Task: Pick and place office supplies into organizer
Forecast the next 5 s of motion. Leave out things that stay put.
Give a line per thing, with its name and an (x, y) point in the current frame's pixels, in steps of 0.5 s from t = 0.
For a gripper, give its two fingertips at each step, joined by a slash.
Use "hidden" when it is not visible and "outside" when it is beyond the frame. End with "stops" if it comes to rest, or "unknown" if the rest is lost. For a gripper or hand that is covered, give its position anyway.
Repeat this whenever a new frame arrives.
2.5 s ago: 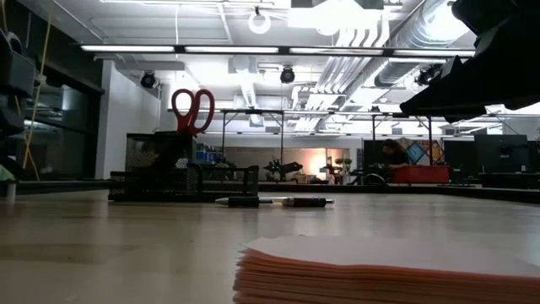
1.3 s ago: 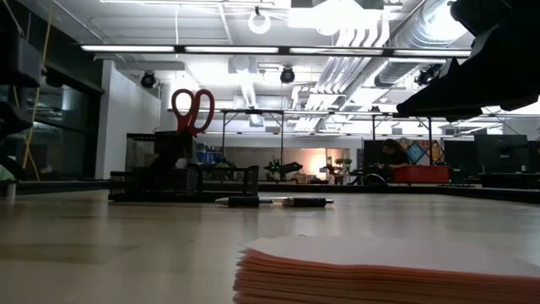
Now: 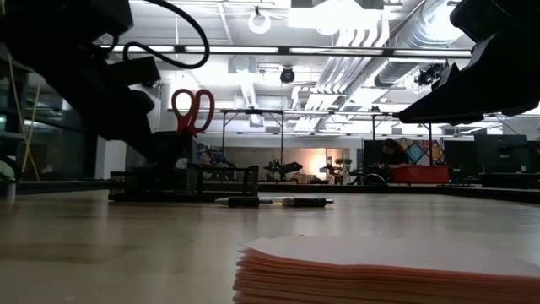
black pen: (275, 202) (275, 202) (275, 202) (275, 202) (275, 202) (275, 202) (274, 202) (273, 202) (274, 201) (278, 198) (300, 175)
robot's left gripper: (157, 152)/(157, 152) (158, 155)/(158, 155) (156, 154)/(160, 155) (164, 148)/(173, 148) (158, 76)/(158, 59) (135, 53)/(120, 27) (134, 49)/(116, 20) (134, 49)/(115, 20) (134, 49)/(115, 19) (132, 48)/(112, 18) (186, 53)/(174, 21)
robot's right gripper: (409, 113)/(402, 118) (409, 113)/(401, 118) (407, 112)/(400, 117) (407, 113)/(400, 117) (376, 118)/(370, 121) (312, 141)/(308, 143) (296, 184)/(292, 186) (285, 209)/(282, 209) (292, 226)/(292, 225) (296, 216)/(295, 216) (322, 167)/(320, 167)

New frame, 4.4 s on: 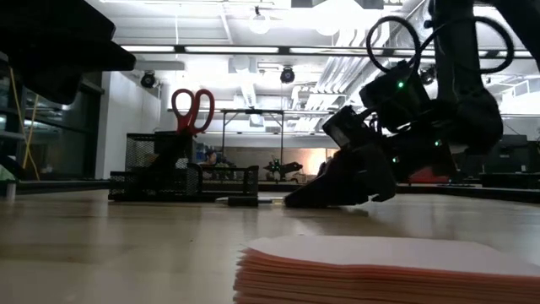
black pen: (275, 202) (289, 183) (344, 144) (351, 119) (342, 104) (318, 105) (309, 98) (307, 101) (305, 104) (300, 110) (274, 47)
robot's left gripper: (132, 48)/(112, 18) (169, 50)/(157, 20) (245, 90)/(244, 65) (251, 117)/(254, 90) (252, 119)/(256, 86) (264, 108)/(266, 70) (260, 131)/(261, 99) (262, 111)/(262, 107) (265, 113)/(265, 108) (255, 121)/(255, 117) (245, 75)/(246, 71)
robot's right gripper: (295, 219)/(294, 219) (313, 182)/(312, 182) (363, 125)/(360, 125) (383, 129)/(380, 130) (368, 103)/(365, 104) (340, 102)/(337, 103) (331, 97)/(328, 97) (331, 98)/(328, 99) (332, 100)/(328, 101) (340, 63)/(324, 68) outside

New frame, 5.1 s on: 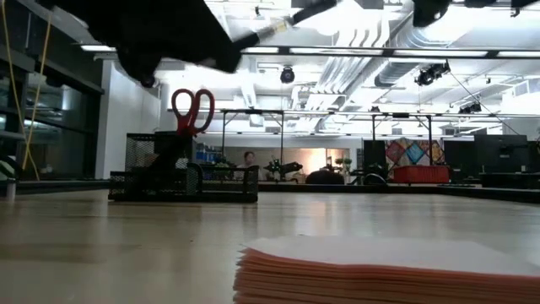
black pen: (268, 31) (268, 0) (270, 0) (271, 0) (270, 0) (267, 14) (255, 41) (213, 68) (192, 64) (179, 79) (176, 95)
robot's left gripper: (240, 56)/(242, 51) (240, 21)/(242, 15) (241, 18)/(244, 11) (241, 19)/(244, 11) (241, 18)/(244, 10) (212, 77)/(218, 66) (127, 85)/(124, 66) (56, 67)/(32, 36) (55, 71)/(30, 42) (51, 76)/(24, 47) (52, 77)/(24, 49)
robot's right gripper: outside outside/(351, 11) outside outside outside outside (274, 16)/(272, 21) (219, 39)/(219, 42) (187, 50)/(187, 51) (164, 70)/(165, 70) (175, 79)/(176, 79)

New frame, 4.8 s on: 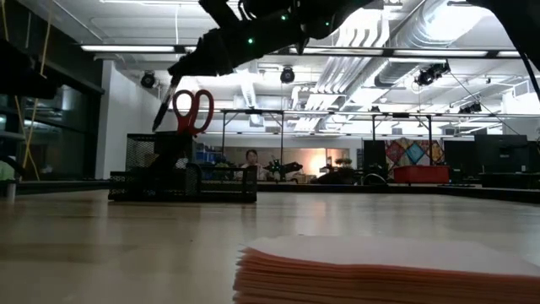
black pen: (172, 89) (181, 106) (165, 157) stops
robot's left gripper: (52, 77)/(24, 49) (50, 79)/(22, 51) (49, 81)/(19, 54) (49, 81)/(18, 54) (42, 97)/(5, 75) (48, 197)/(19, 199) (22, 150)/outside outside outside outside outside
robot's right gripper: (169, 72)/(171, 71) (175, 84)/(176, 84) (168, 76)/(171, 77) (217, 55)/(213, 65) (266, 86)/(252, 93) (285, 126)/(277, 123) (300, 155)/(292, 149) (310, 137)/(299, 131) (306, 131)/(295, 127) (305, 125)/(293, 123) (298, 116)/(287, 116)

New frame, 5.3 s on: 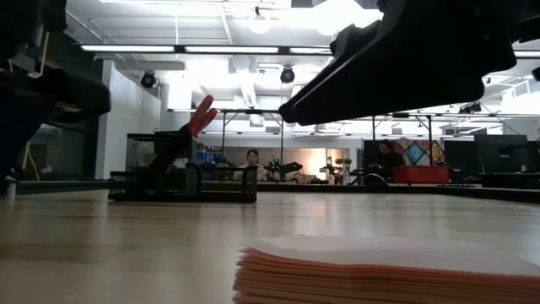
purple sticky note pad: hidden hidden hidden hidden (50, 179) (171, 152) (230, 127) (242, 125) (234, 148) (227, 168) (224, 185)
robot's left gripper: outside outside outside outside (110, 119)/(110, 119) (199, 108)/(199, 108) (264, 74)/(264, 74) (258, 101)/(258, 101) (246, 124)/(246, 124) (244, 142)/(244, 142) (241, 146)/(241, 147)
robot's right gripper: (298, 116)/(287, 116) (298, 116)/(287, 116) (290, 120)/(281, 120) (290, 120)/(281, 120) (292, 123)/(283, 123) (327, 151)/(319, 143) (344, 161)/(336, 151) (349, 168)/(341, 158) stops

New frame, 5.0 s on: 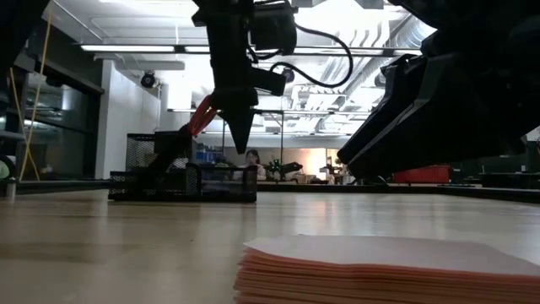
pink sticky note pad: (388, 274) (388, 274) (388, 274) (388, 274) (388, 274) (388, 274) (388, 274) (388, 274) (373, 268) (311, 243) (304, 238)
robot's left gripper: (241, 146)/(241, 147) (248, 134)/(250, 136) (301, 81)/(308, 75) outside outside (154, 3)/outside (153, 3)/outside (148, 14)/outside (147, 14)/outside (149, 17)/outside (149, 18)/outside
robot's right gripper: (353, 171)/(344, 160) (353, 172)/(345, 161) (364, 186)/(356, 174) (375, 184)/(363, 169) (400, 192)/(373, 175) outside outside/(454, 193) outside/(441, 213) outside/(422, 248) (372, 229)/(371, 228) (359, 183)/(352, 177)

